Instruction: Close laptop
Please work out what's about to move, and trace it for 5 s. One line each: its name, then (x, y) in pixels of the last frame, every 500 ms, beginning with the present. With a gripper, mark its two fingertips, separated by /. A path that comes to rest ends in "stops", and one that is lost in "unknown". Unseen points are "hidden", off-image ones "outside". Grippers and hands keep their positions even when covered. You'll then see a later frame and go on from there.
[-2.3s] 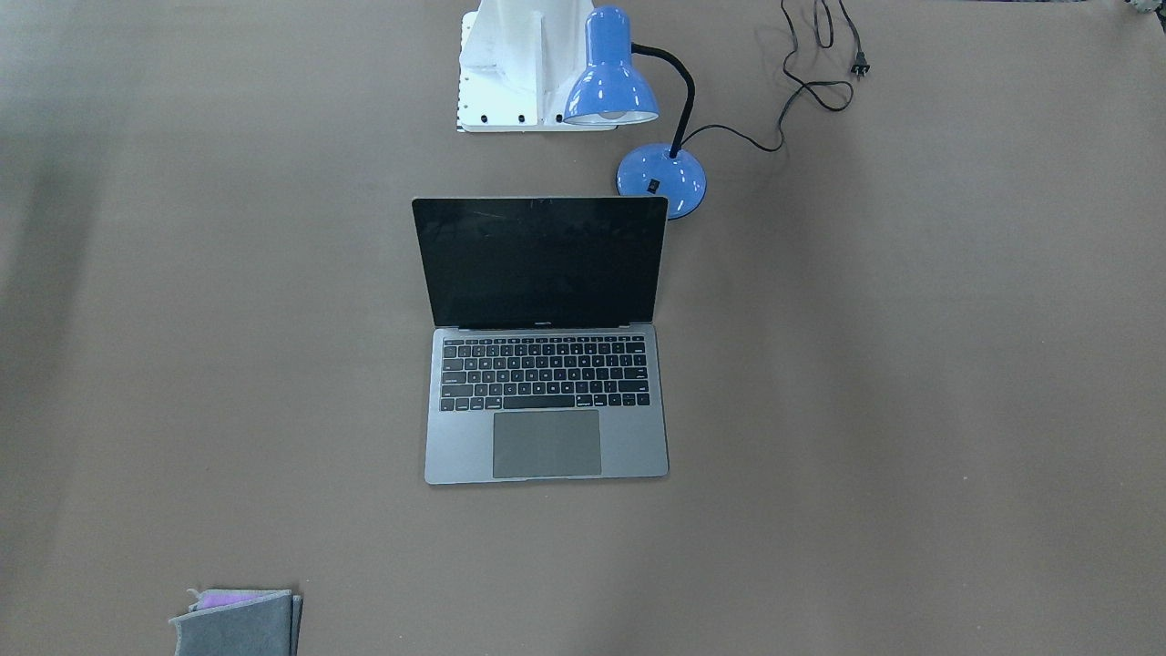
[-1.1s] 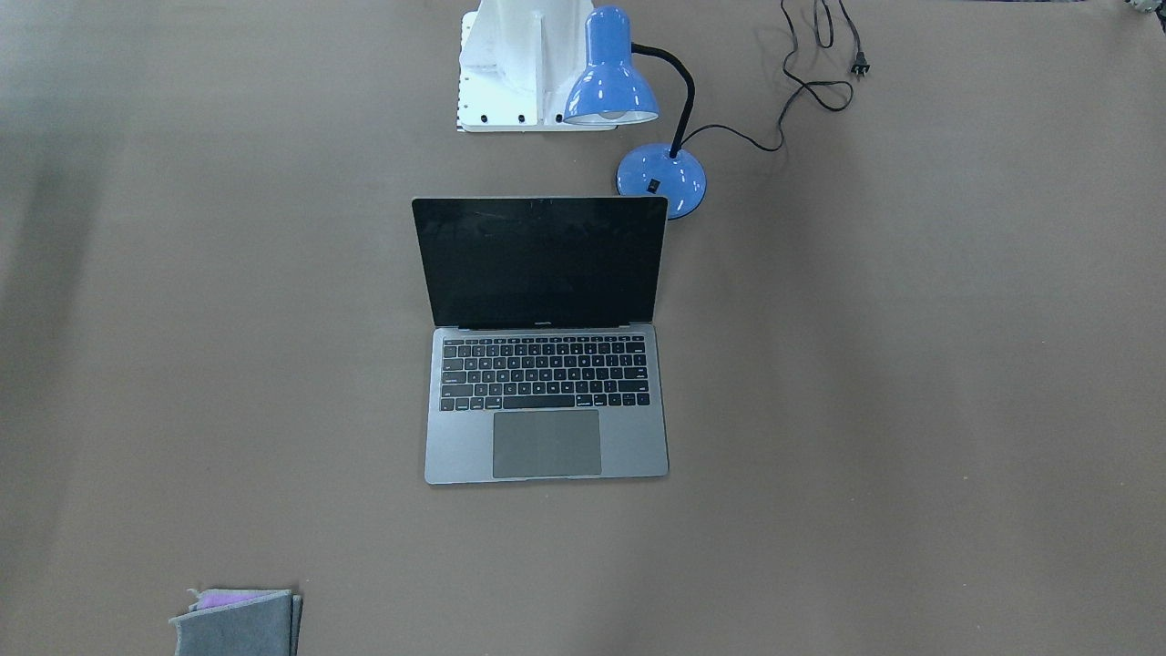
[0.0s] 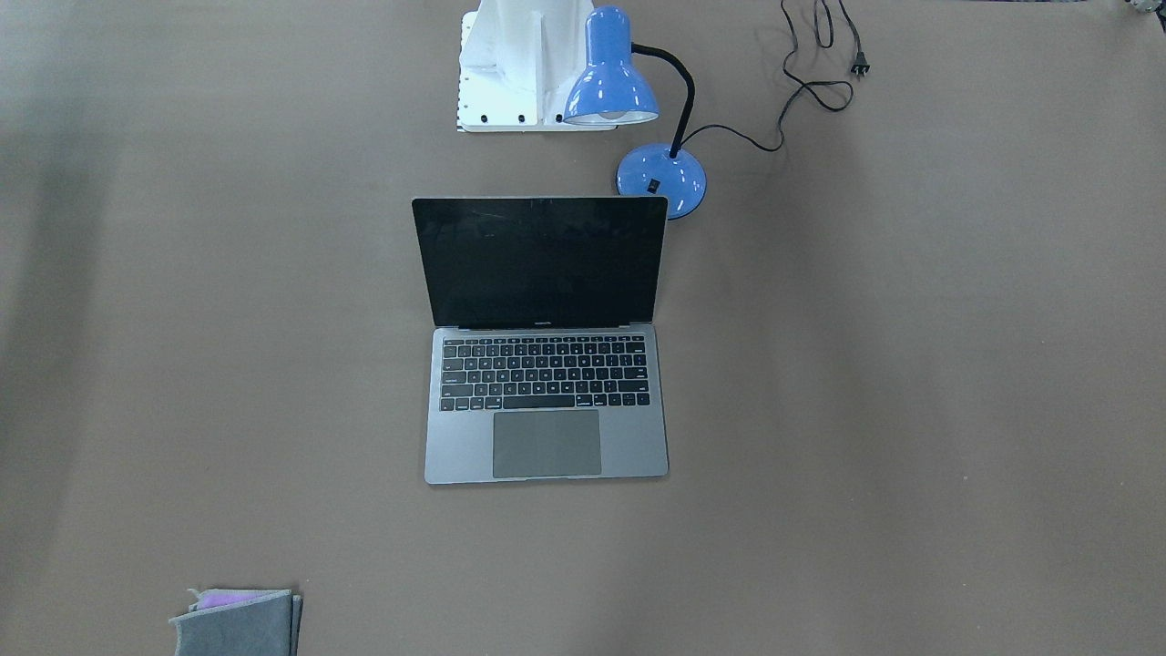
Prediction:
silver laptop: (543, 339) (543, 339) (543, 339) (543, 339) (543, 339) (543, 340) (543, 349) (543, 365) (543, 375) (545, 399) (545, 403)
robot's left gripper: (1164, 147)/(1121, 146) (952, 152)/(952, 152) (763, 145)/(763, 145) (699, 157)/(699, 157) (677, 179)/(677, 179) (658, 197)/(658, 197) (652, 205)/(652, 205) (650, 236)/(650, 236) (658, 292)/(658, 292) (671, 351)/(671, 351) (667, 400)/(667, 400)
robot's right gripper: outside (148, 182)/(148, 182) (355, 143)/(355, 143) (417, 145)/(417, 145) (431, 177)/(431, 177) (429, 205)/(429, 205) (429, 222)/(429, 222) (422, 258)/(422, 258) (425, 299)/(425, 299) (435, 361)/(435, 361) (449, 405)/(449, 405)

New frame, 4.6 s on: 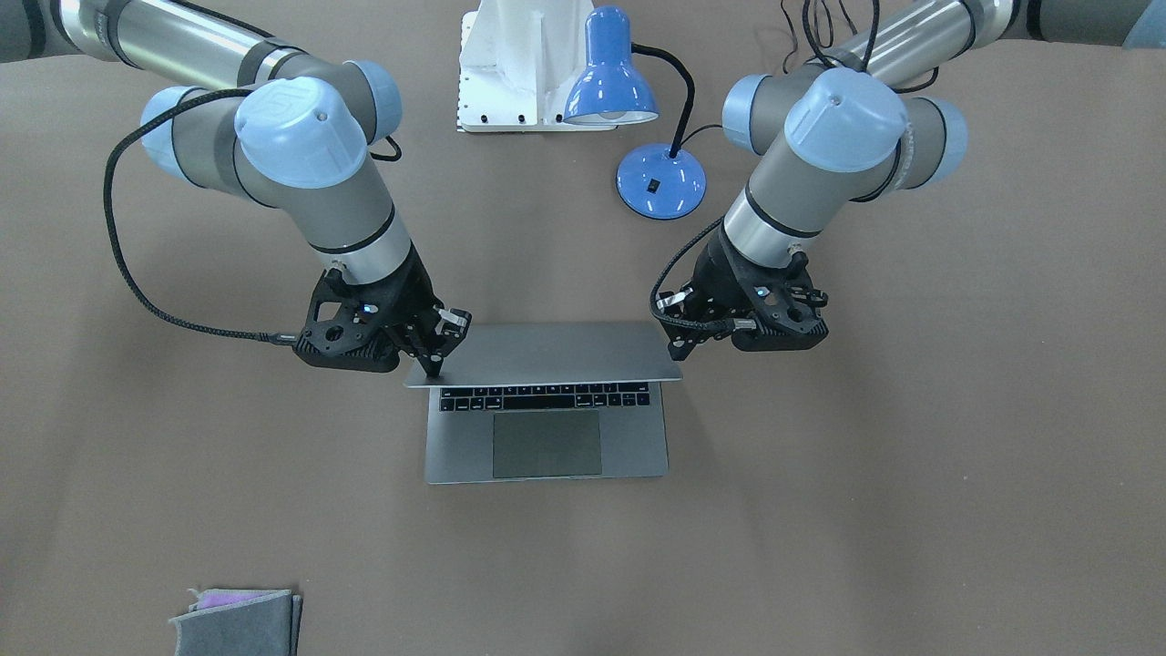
robot's left gripper: (671, 358)/(671, 358) (667, 408)/(667, 408) (666, 447)/(666, 447) (661, 455)/(661, 455) (655, 451)/(655, 451) (649, 439)/(643, 439) (759, 384)/(707, 385) (937, 323)/(869, 314) (1105, 288)/(1032, 274) outside/(1148, 224) outside
robot's right gripper: (436, 369)/(436, 369) (450, 411)/(450, 411) (458, 438)/(458, 438) (455, 446)/(455, 446) (455, 444)/(455, 443) (450, 447)/(434, 445) (346, 431)/(281, 421) (126, 394)/(58, 394) outside outside outside

